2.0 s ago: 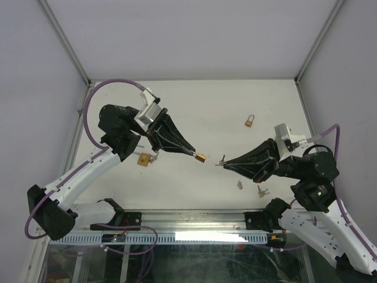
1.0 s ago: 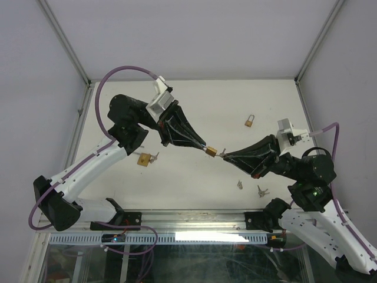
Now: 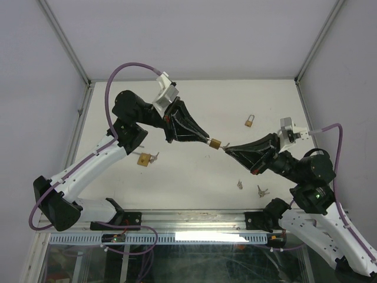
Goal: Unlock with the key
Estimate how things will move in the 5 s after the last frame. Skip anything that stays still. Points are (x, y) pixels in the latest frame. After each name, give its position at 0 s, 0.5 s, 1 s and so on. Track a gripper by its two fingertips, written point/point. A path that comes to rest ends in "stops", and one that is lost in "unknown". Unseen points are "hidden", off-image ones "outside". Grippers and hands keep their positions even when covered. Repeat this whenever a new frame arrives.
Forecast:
small brass padlock: (213, 143) (212, 142) (210, 141) (207, 141) (202, 141) (200, 144) (200, 148) (193, 147) (170, 133) (173, 135) (168, 127)
small silver keys on ring: (225, 147) (224, 146) (221, 145) (217, 144) (212, 144) (208, 147) (209, 151) (202, 150) (178, 136) (181, 136) (178, 127)
robot's left gripper: (209, 138)/(208, 139) (209, 138)/(209, 138) (208, 136)/(208, 137) (205, 140)/(204, 141) (200, 140)/(200, 141) (197, 142)/(197, 143) (197, 142)/(197, 143) (194, 142)/(194, 143) (168, 129)/(168, 129) (173, 132)/(173, 132) (158, 123)/(170, 119)
robot's right gripper: (226, 148)/(226, 148) (225, 148)/(225, 147) (218, 144)/(218, 144) (214, 146)/(214, 145) (210, 143)/(210, 143) (207, 143)/(207, 143) (210, 148)/(213, 143) (207, 156)/(212, 144) (209, 155)/(217, 144) (203, 151)/(213, 144) (220, 133)/(234, 131)

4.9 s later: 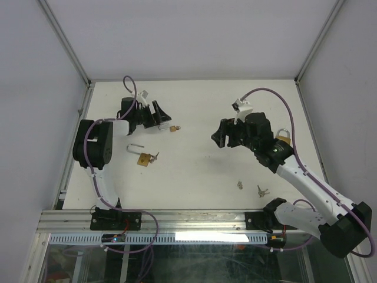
small brass padlock: hidden hidden (250, 121) hidden (250, 121) (250, 121) (246, 125) (221, 148) (196, 172) (193, 174) (192, 173)
robot's left gripper: (160, 123)/(170, 119) (147, 124)/(161, 123) (128, 139)/(143, 136) (127, 146)/(141, 141) (141, 132)/(156, 133) (141, 123)/(155, 125) (141, 116)/(156, 119) (143, 113)/(157, 116) (145, 115)/(158, 126) (179, 152)/(175, 169) (185, 163)/(180, 175)
robot's right gripper: (213, 136)/(226, 132) (239, 138)/(254, 138) (235, 160)/(248, 160) (245, 126)/(260, 129) (244, 120)/(256, 123) (247, 122)/(253, 124) (245, 125)/(250, 126) (203, 157)/(207, 154) (194, 178)/(196, 175) (194, 176)/(196, 174) (192, 175)/(194, 174)

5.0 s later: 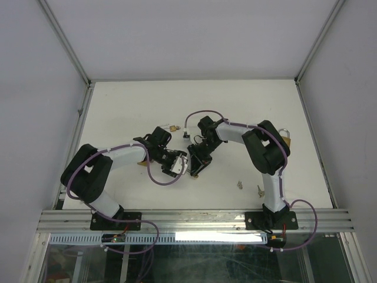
small brass padlock: (191, 173) (190, 171) (184, 169) (180, 174) stops
small silver keys on ring: (240, 185) (240, 185) (240, 185) (240, 185) (240, 185) (240, 185) (240, 185) (239, 184) (235, 181) (216, 176) (198, 141)
robot's left gripper: (186, 164)/(181, 175) (186, 169)/(186, 170) (180, 169)/(179, 170) (176, 174)/(176, 176) (175, 165)/(174, 171) (182, 146)/(181, 156) (182, 147)/(182, 157) (183, 147)/(182, 156) (183, 146)/(183, 156) (187, 142)/(186, 152) (189, 132)/(188, 145)
robot's right gripper: (192, 174)/(194, 174) (191, 172)/(193, 172) (199, 157)/(207, 157) (207, 155)/(218, 154) (238, 163)/(251, 164) (240, 181)/(249, 184) (238, 184)/(243, 185) (240, 185)/(241, 185) (234, 180)/(235, 180) (215, 173)/(215, 173) (197, 139)/(197, 139)

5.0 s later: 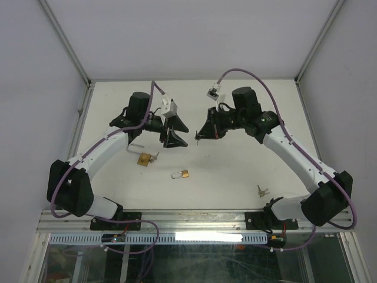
small silver keys on ring: (197, 138) (195, 130) (193, 123) (193, 123) (193, 121) (192, 117) (192, 112) (191, 111) (191, 110) (190, 109) (196, 112)
robot's left gripper: (189, 131)/(188, 144) (196, 128)/(195, 138) (197, 127)/(197, 133) (198, 129)/(198, 130) (197, 127)/(197, 128) (198, 125)/(198, 126) (197, 115)/(197, 116) (196, 110)/(197, 110) (197, 110)/(197, 110) (197, 111)/(197, 112) (196, 110)/(199, 122)
robot's right gripper: (197, 137)/(197, 137) (193, 124)/(193, 124) (192, 122)/(192, 122) (192, 124)/(192, 123) (203, 120)/(208, 116) (194, 120)/(197, 117) (202, 115)/(205, 113) (195, 123)/(198, 117) (193, 119)/(195, 115) (193, 119)/(193, 119) (195, 121)/(195, 121)

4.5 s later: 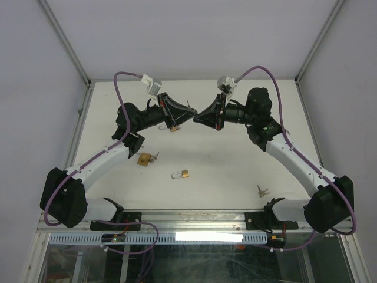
small silver keys on ring: (190, 108) (196, 112) (201, 114) (201, 110) (202, 110) (202, 110) (201, 112) (200, 121) (191, 129) (187, 132) (187, 132)
robot's left gripper: (197, 111)/(197, 112) (196, 110)/(199, 123) (191, 116)/(194, 134) (198, 112)/(200, 126) (204, 112)/(205, 120) (204, 113)/(205, 118) (204, 115)/(204, 116) (199, 122)/(199, 123) (187, 134)/(187, 134) (184, 135)/(184, 135) (184, 135)/(184, 135)
robot's right gripper: (193, 119)/(193, 119) (195, 122)/(195, 121) (201, 119)/(201, 119) (200, 116)/(200, 115) (200, 115)/(200, 115) (200, 116)/(200, 116) (201, 117)/(201, 117) (209, 133)/(214, 123) (195, 137)/(197, 121) (188, 134)/(188, 124) (184, 134)/(184, 128)

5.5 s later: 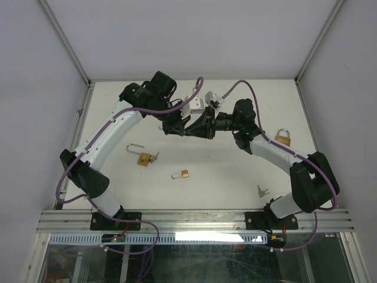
robot's right gripper: (185, 131)/(185, 130) (185, 137)/(185, 128) (188, 136)/(188, 122) (181, 127)/(181, 120) (181, 132)/(181, 124) (183, 134)/(183, 125) (183, 133)/(183, 127) (182, 132)/(182, 125) (185, 134)/(186, 128) (184, 130)/(184, 129) (185, 131)/(185, 131)

